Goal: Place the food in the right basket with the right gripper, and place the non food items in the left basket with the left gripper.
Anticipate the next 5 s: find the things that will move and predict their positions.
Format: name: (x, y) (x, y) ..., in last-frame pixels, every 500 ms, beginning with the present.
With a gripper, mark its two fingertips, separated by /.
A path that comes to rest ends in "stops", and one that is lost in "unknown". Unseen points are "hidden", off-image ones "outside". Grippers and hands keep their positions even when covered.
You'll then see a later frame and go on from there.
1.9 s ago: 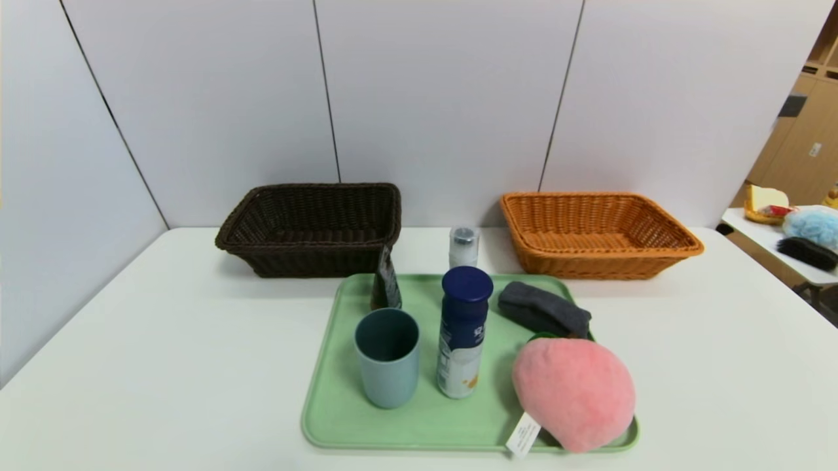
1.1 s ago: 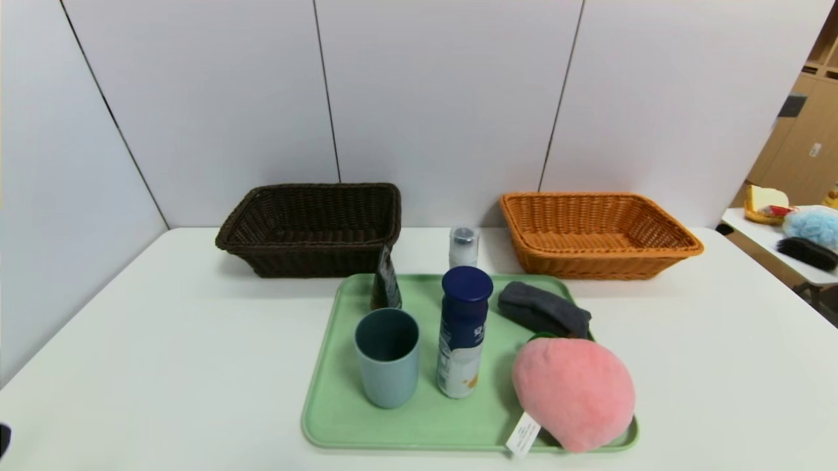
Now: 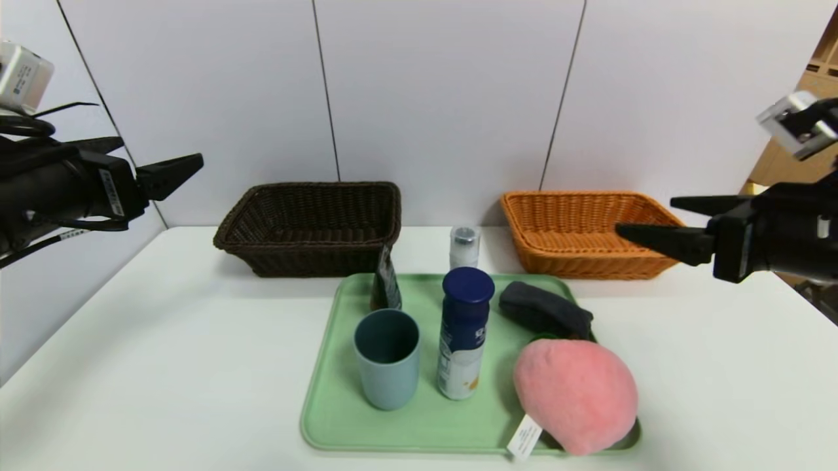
pink plush peach: (574, 391) (574, 391) (574, 391) (572, 390) (565, 382) (558, 360) (572, 284) (631, 187) (634, 180) (627, 204) (625, 212)
robot's left gripper: (123, 150)/(195, 163) (141, 166)/(209, 178) (147, 177)/(214, 189) (152, 179)/(218, 191) (154, 182)/(219, 194) (154, 189)/(219, 201) (154, 189)/(219, 202) (159, 195)/(223, 206) stops
robot's right gripper: (629, 231)/(678, 206) (600, 329)/(651, 306) (593, 371)/(643, 341) (570, 386)/(620, 357) (545, 387)/(593, 360) (556, 375)/(578, 362) (559, 271)/(579, 261) (644, 166)/(666, 164) (624, 179)/(644, 178) (621, 206)/(640, 204) (616, 209)/(648, 206)

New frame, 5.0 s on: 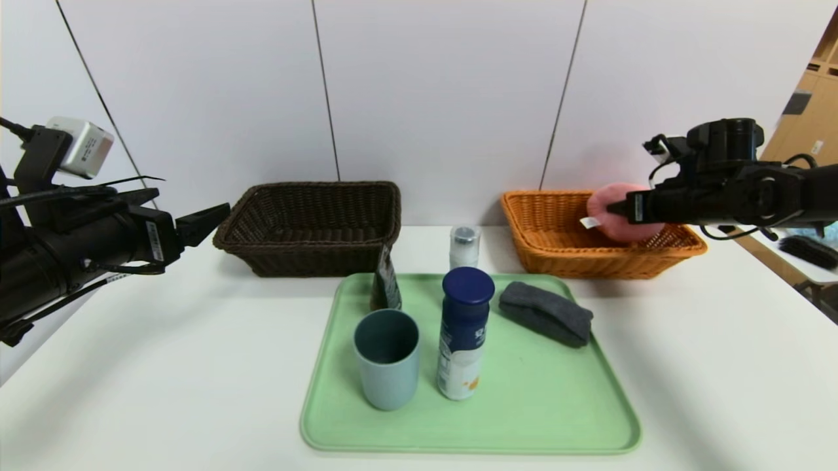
pink plush peach: (625, 212) (629, 183) (597, 222) stops
rolled dark grey cloth: (545, 313) (545, 313) (545, 313) (545, 313) (545, 313) (545, 313) (545, 313) (544, 311) (540, 303) (548, 259) (551, 243)
robot's right gripper: (616, 209)/(648, 206) (616, 174)/(661, 168) (612, 184)/(664, 176) (615, 193)/(668, 187) (579, 210)/(632, 195) (548, 318)/(595, 287) (527, 325)/(572, 297) (520, 332)/(563, 308) (533, 321)/(551, 312) (551, 268)/(558, 265) (591, 183)/(598, 181)

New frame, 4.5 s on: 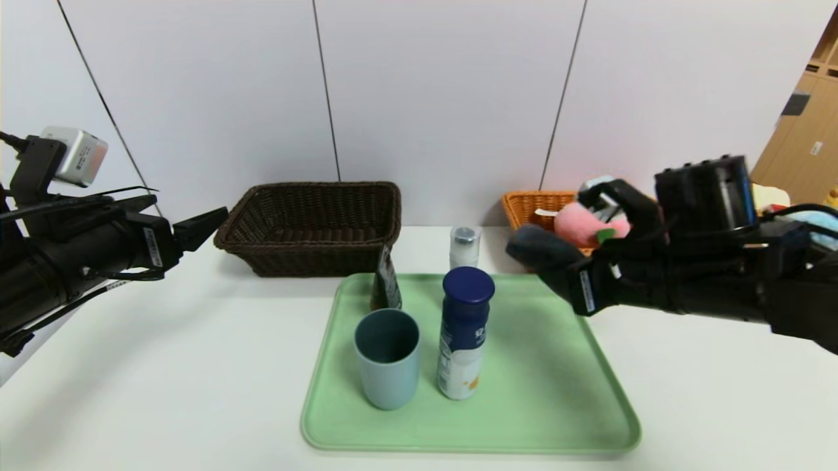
rolled dark grey cloth: (547, 260) (551, 244) (554, 227) (557, 215) (557, 234) stops
robot's left gripper: (156, 206)/(221, 216) (153, 201)/(218, 210) (153, 201)/(219, 211) (154, 201)/(219, 211) (154, 205)/(219, 214) (152, 207)/(217, 217) (148, 209)/(214, 219) (140, 210)/(208, 220) stops
robot's right gripper: (549, 276)/(556, 272) (592, 183)/(600, 181) (567, 209)/(574, 208) (555, 219)/(576, 215) (551, 214)/(588, 206) (575, 184)/(624, 176) (597, 188)/(655, 177) (647, 148)/(715, 142) (643, 152)/(709, 146) (583, 173)/(639, 165) (541, 225)/(588, 214)

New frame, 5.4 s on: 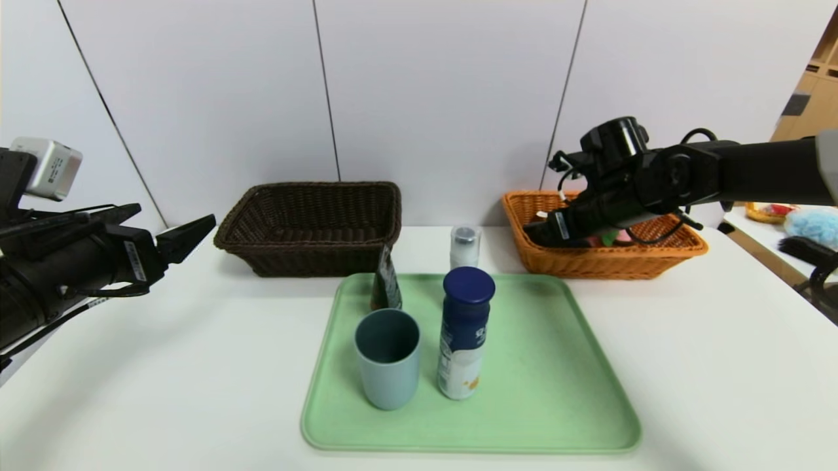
rolled dark grey cloth: (557, 237) (557, 237) (556, 237) (554, 234) (564, 213) (574, 188) (558, 145) (439, 115) (375, 152) (353, 179) (344, 195)
robot's right gripper: (541, 237)/(587, 225) (541, 242)/(586, 230) (546, 238)/(588, 228) (564, 228)/(570, 227) (570, 222)/(571, 222) (591, 174)/(592, 174) (577, 132)/(578, 132) (464, 98)/(465, 98) (395, 136)/(397, 135) (370, 163)/(372, 162) (359, 169)/(377, 159)

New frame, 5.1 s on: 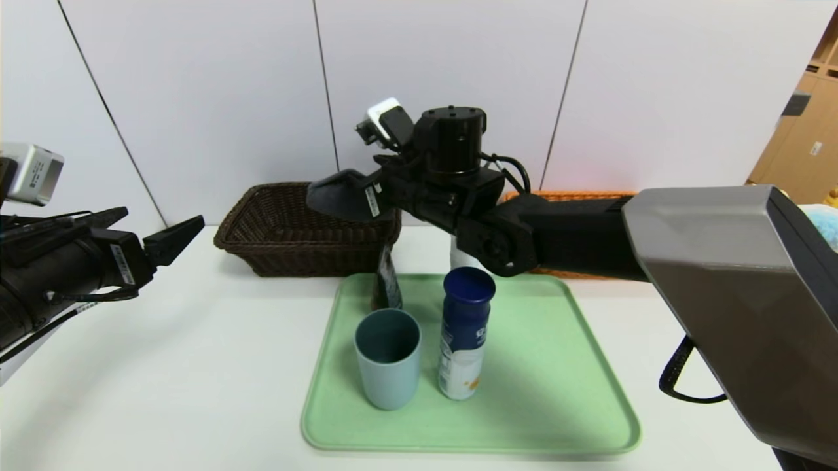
rolled dark grey cloth: (343, 198) (344, 202) (360, 234) stops
robot's left gripper: (129, 219)/(197, 225) (129, 219)/(197, 226) (127, 219)/(196, 225) (125, 218)/(195, 224) (125, 218)/(195, 224) (126, 222)/(195, 229) (134, 240)/(202, 249) (131, 243)/(200, 253) stops
robot's right gripper: (358, 172)/(379, 158) (353, 175)/(392, 152) (352, 178)/(398, 152) (367, 155)/(417, 129) (514, 109)/(571, 82) (616, 177)/(685, 156) (655, 250)/(729, 234) (586, 328)/(637, 291) (530, 374)/(564, 322) (477, 368)/(509, 317) (447, 361)/(480, 311)

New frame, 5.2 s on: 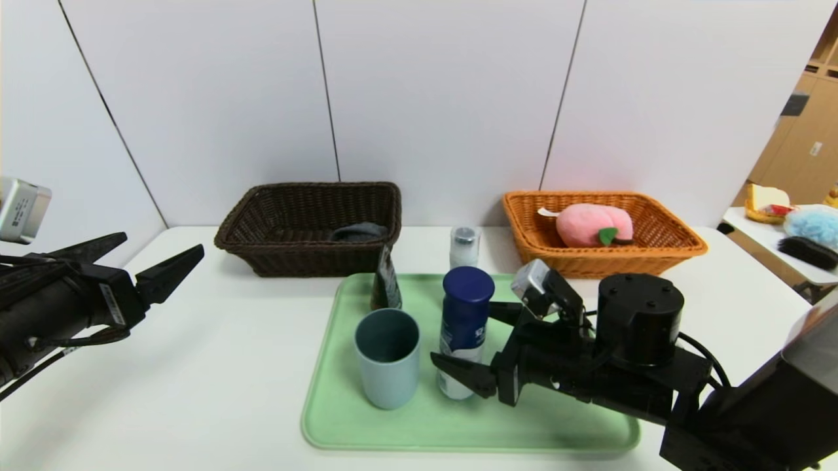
blue and white bottle: (463, 332) (472, 315) (484, 296) (573, 216) (675, 131) (678, 148) (680, 165) (677, 180) (663, 189) (648, 197) (639, 203)
robot's right gripper: (441, 358)/(475, 309) (448, 340)/(466, 317) (448, 335)/(464, 313) (517, 229)/(535, 214) (634, 150)/(655, 147) (645, 166)/(667, 165) (659, 185)/(682, 186) (654, 192)/(677, 192) (648, 196)/(676, 195) (644, 188)/(688, 186) (679, 185)/(737, 182)

